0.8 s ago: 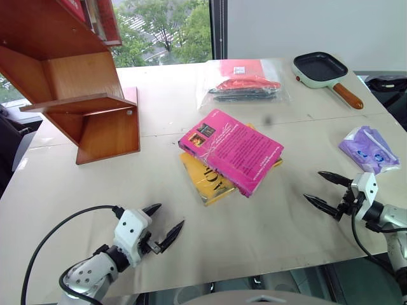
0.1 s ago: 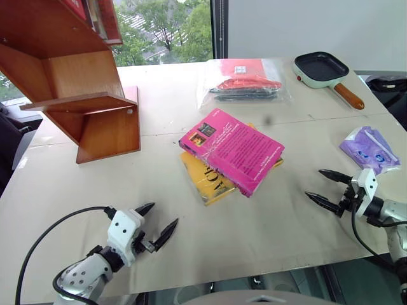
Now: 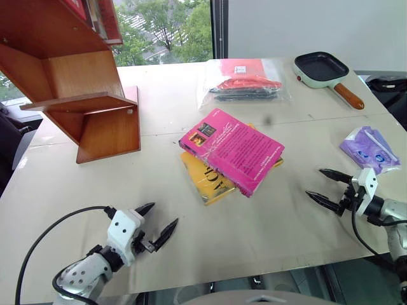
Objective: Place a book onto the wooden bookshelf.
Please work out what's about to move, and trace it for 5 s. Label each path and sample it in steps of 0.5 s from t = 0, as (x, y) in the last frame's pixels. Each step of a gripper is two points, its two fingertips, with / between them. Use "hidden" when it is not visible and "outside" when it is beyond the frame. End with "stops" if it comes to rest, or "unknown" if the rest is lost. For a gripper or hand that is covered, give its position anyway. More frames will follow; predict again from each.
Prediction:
pink paperback book: (231, 151) (231, 151) (233, 151) (219, 160) (207, 168) (201, 170) (203, 169) (207, 169) (212, 168) (189, 108) (160, 53)
left gripper: (155, 203)/(179, 218) (135, 177)/(155, 201) (127, 171)/(144, 201) (120, 166)/(138, 195) (116, 164)/(134, 193) (116, 175)/(133, 203) (147, 191)/(160, 197) (172, 187)/(183, 184) (193, 178)/(202, 170) (183, 137)/(190, 131) (144, 79)/(143, 71)
right gripper: (319, 170)/(305, 191) (309, 118)/(298, 131) (268, 133)/(266, 137) (250, 141)/(250, 144) (235, 147)/(235, 151) (229, 149)/(230, 152) (276, 148)/(275, 163) (298, 154)/(298, 183) (311, 163)/(311, 205) (303, 140)/(303, 177) (293, 105)/(296, 135)

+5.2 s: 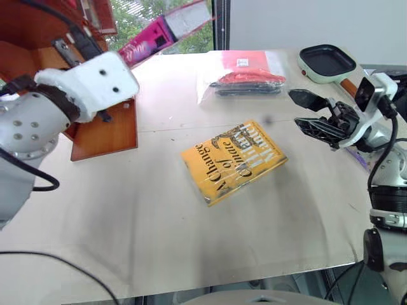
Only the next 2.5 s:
pink paperback book: (150, 44) (102, 75) (81, 79) (83, 78) (86, 79) (95, 78)
left gripper: (122, 57)/(116, 51) (69, 79)/(64, 69) (43, 86)/(39, 74) (33, 90)/(27, 69) (9, 89)/(3, 64) outside
right gripper: (288, 92)/(294, 119) (276, 90)/(282, 116) (273, 84)/(280, 111) (276, 76)/(280, 103) (277, 76)/(280, 103) (275, 90)/(279, 114)

